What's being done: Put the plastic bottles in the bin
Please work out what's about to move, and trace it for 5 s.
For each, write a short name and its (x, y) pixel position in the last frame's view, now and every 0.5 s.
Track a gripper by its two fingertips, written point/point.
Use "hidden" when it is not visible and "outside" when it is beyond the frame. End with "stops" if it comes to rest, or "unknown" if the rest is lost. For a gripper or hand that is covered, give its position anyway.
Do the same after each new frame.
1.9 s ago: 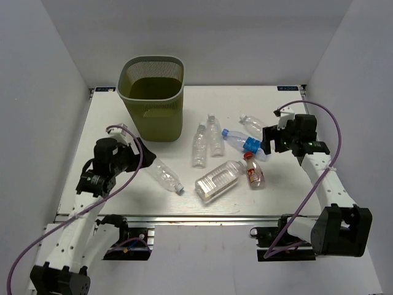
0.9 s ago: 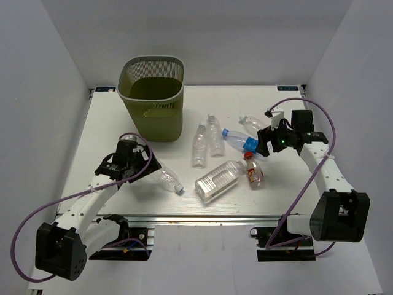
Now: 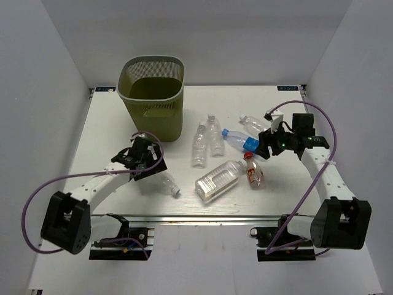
small clear bottle: (164, 178) (163, 176) (180, 98) hidden hidden (165, 111) stops
red-capped bottle: (254, 171) (254, 171) (254, 171) (254, 171) (254, 171) (253, 170) (240, 140) (198, 82) (166, 75) (157, 97) (154, 109)
robot's left gripper: (147, 175)/(165, 168) (161, 171)/(169, 169) (180, 89)/(192, 90) (162, 61)/(175, 58) (129, 65)/(150, 58) (164, 83)/(186, 88) (183, 159)/(199, 167) (179, 172)/(197, 178) (183, 170)/(201, 175) (192, 153)/(211, 158) (191, 149)/(208, 154)
robot's right gripper: (255, 151)/(266, 144) (251, 157)/(261, 146) (246, 170)/(245, 151) (245, 161)/(251, 144) (248, 172)/(259, 162) (250, 180)/(260, 173) (252, 136)/(259, 130) (198, 76)/(203, 67) (157, 88)/(163, 73) (202, 62)/(209, 55) (252, 132)/(268, 126)

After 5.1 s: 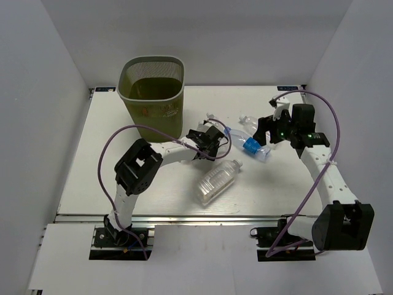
small clear bottle: (194, 144) (207, 102) (179, 60) (145, 53) hidden (146, 91) stops
small clear bottle: (217, 135) (220, 135) (217, 134) (209, 134) (200, 135) (202, 135) (205, 135) (208, 135) (211, 134) (212, 135) (215, 121)
blue-labelled bottle: (248, 144) (249, 143) (250, 143) (250, 142) (246, 136) (215, 73) (179, 71) (157, 108) stops
robot's left gripper: (190, 149)/(207, 154) (201, 137)/(212, 140) (170, 64)/(186, 62) (139, 73)/(158, 70) (145, 85)/(167, 85) (183, 120)/(199, 130) (176, 159)/(191, 166) (195, 143)/(211, 150) (207, 136)/(226, 138) (200, 146)/(215, 148) (215, 125)/(227, 128)
robot's right gripper: (253, 136)/(269, 130) (249, 152)/(261, 142) (251, 148)/(263, 138) (249, 151)/(261, 141) (249, 146)/(252, 143) (218, 76)/(222, 70) (163, 65)/(167, 54) (174, 58)/(187, 45) (262, 83)/(274, 80) (266, 117)/(281, 114) (263, 128)/(277, 121)

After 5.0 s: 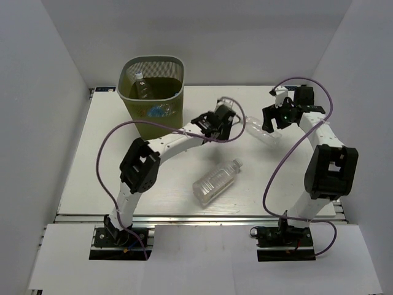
green mesh bin: (152, 97) (152, 97) (153, 98) (156, 104) (157, 108) stops
small clear bottle: (144, 90) hidden (146, 90) (149, 103) (151, 111) (151, 112) (151, 115) stops
small clear bottle: (216, 123) (152, 23) (152, 67) (155, 89) (157, 100) stops
blue-labelled bottle: (157, 111) (157, 111) (158, 112) (159, 120) (160, 125) stops
small clear bottle: (260, 130) (260, 130) (258, 131) (240, 105) (209, 64) (161, 76) (169, 99) (170, 106) stops
robot's left gripper: (213, 131)/(224, 134) (160, 53)/(178, 49) (156, 93)/(169, 90) (143, 92)/(165, 86) (154, 114)/(174, 124) (171, 156)/(185, 166) (196, 165)/(209, 175) (208, 167)/(221, 178) (207, 168)/(220, 178) (211, 173)/(222, 184) (212, 175)/(223, 185)
robot's right gripper: (263, 128)/(278, 121) (256, 132)/(268, 123) (253, 136)/(260, 130) (241, 108)/(246, 101) (204, 80)/(208, 68) (155, 70)/(158, 57) (179, 57)/(188, 47) (246, 128)/(256, 121) (246, 147)/(256, 138) (240, 167)/(249, 165) (239, 168)/(248, 175)

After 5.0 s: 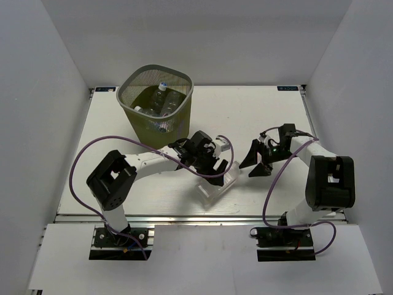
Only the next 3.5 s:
large clear square bottle: (218, 181) (219, 182) (220, 182) (220, 183) (223, 143) (216, 85) (178, 69) (160, 98)
robot's left gripper: (212, 175)/(223, 185) (212, 176)/(224, 185) (214, 176)/(225, 185) (214, 175)/(226, 185) (209, 109)/(227, 123) (154, 112)/(176, 123) (160, 121)/(181, 131) (165, 128)/(186, 137)
robot's right gripper: (239, 167)/(248, 175) (239, 159)/(247, 170) (236, 160)/(242, 169) (235, 161)/(239, 167) (242, 115)/(246, 120) (242, 53)/(242, 57) (204, 39)/(205, 38) (191, 54)/(198, 53)

